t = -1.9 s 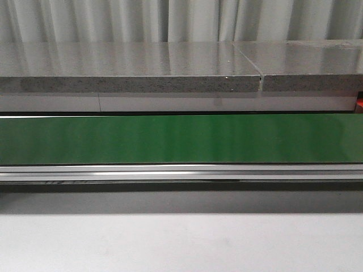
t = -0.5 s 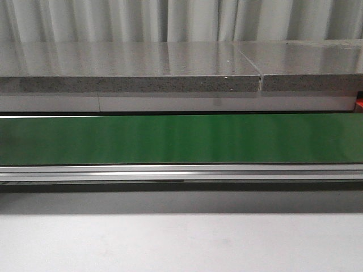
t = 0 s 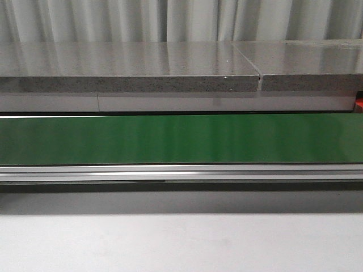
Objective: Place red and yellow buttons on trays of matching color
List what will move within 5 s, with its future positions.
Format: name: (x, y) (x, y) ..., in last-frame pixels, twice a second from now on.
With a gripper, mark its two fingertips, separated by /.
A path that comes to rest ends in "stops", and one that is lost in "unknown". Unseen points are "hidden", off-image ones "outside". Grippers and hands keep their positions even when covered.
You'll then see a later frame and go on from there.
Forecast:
red push button: hidden hidden (5, 128) (14, 122) (27, 118) (42, 118) (58, 118) (75, 117) (92, 117) (110, 117) (129, 117)

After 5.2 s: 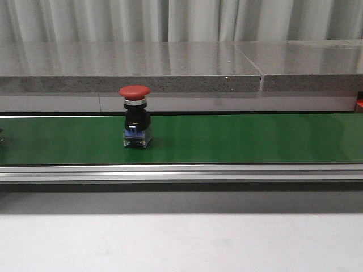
red push button: (136, 117) (151, 117) (170, 116) (187, 116) (246, 92) (305, 69) (352, 50) hidden hidden hidden hidden
yellow push button: (1, 135) (5, 122) (13, 119) (27, 118) (42, 118) (57, 118) (72, 118) (91, 117) (109, 117) (127, 117) (143, 116)
robot's right gripper: outside outside (260, 22)/(300, 23) (198, 84)/(231, 79) (190, 101)/(214, 96) (226, 55)/(248, 54) outside outside outside outside outside

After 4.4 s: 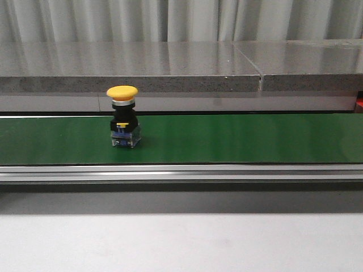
yellow push button: (124, 117) (140, 117) (156, 116) (173, 116) (190, 116) (206, 116) (225, 116) (241, 109) (258, 87) hidden hidden
robot's right gripper: outside outside outside outside (322, 39)/(362, 40) (269, 71)/(310, 69) (225, 95)/(257, 92) (225, 97)/(243, 95) (270, 64)/(294, 62) (330, 70)/(360, 68) outside

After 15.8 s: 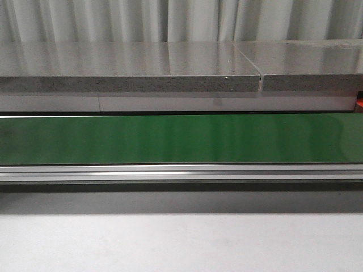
yellow push button: hidden hidden (1, 131) (3, 121) (11, 112) (25, 111) (41, 111) (55, 111) (70, 111) (87, 111) (103, 110)

